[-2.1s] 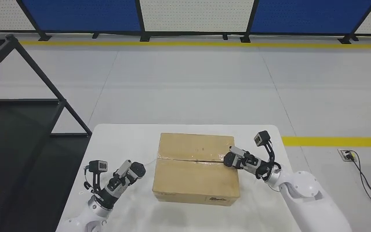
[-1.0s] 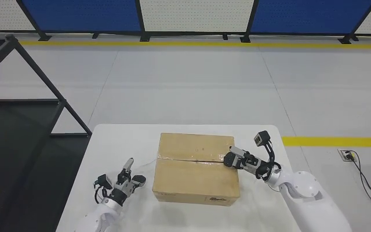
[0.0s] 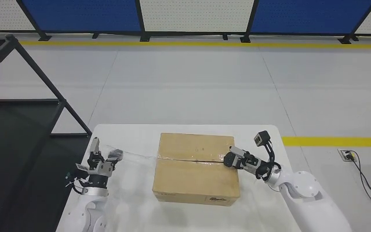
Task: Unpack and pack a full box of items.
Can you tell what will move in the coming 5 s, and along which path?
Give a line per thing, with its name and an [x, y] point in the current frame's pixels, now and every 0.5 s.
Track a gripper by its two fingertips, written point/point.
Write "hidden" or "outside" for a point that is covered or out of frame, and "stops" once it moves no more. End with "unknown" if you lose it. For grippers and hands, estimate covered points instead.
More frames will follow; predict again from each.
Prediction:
clear tape strip: [132, 155] [135, 149] [143, 145] [170, 153] [192, 159] [194, 160] [196, 161] stops
robot's left gripper: [118, 151]/[94, 138] [123, 142]/[99, 129] [133, 138]/[108, 126] [157, 139]/[138, 127] [182, 143]/[172, 129] [169, 142]/[154, 129] [170, 156]/[164, 136] stops
robot's right gripper: [231, 147]/[225, 158] [223, 150]/[220, 162] [223, 150]/[221, 162] [226, 150]/[222, 162] [231, 151]/[225, 163] [233, 151]/[226, 162] [232, 150]/[228, 161] [231, 151]/[228, 162] [251, 148]/[246, 159] [254, 149]/[248, 159] [204, 154]/[209, 156]

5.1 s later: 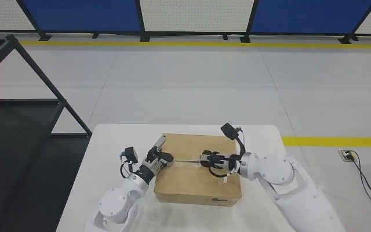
robot's left gripper: [169, 157]/[163, 136] [169, 156]/[164, 135] [169, 155]/[164, 134] [168, 156]/[163, 134] [169, 156]/[164, 135] [170, 155]/[164, 134] [184, 156]/[184, 136] [181, 149]/[181, 148] [146, 147]/[145, 147] [121, 154]/[118, 151] [130, 164]/[115, 146]
robot's right gripper: [200, 157]/[200, 157] [190, 158]/[190, 158] [201, 156]/[201, 156] [218, 156]/[219, 156] [234, 156]/[235, 156] [237, 155]/[237, 155] [228, 157]/[228, 157] [226, 156]/[226, 156] [213, 154]/[213, 154] [200, 159]/[200, 159] [171, 157]/[171, 157]

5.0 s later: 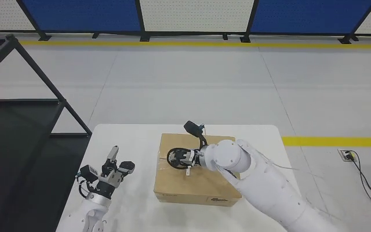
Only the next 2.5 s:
robot's right gripper: [171, 157]/[171, 157] [170, 158]/[170, 158] [185, 155]/[185, 155] [209, 157]/[209, 157] [236, 156]/[236, 156] [242, 159]/[242, 159]

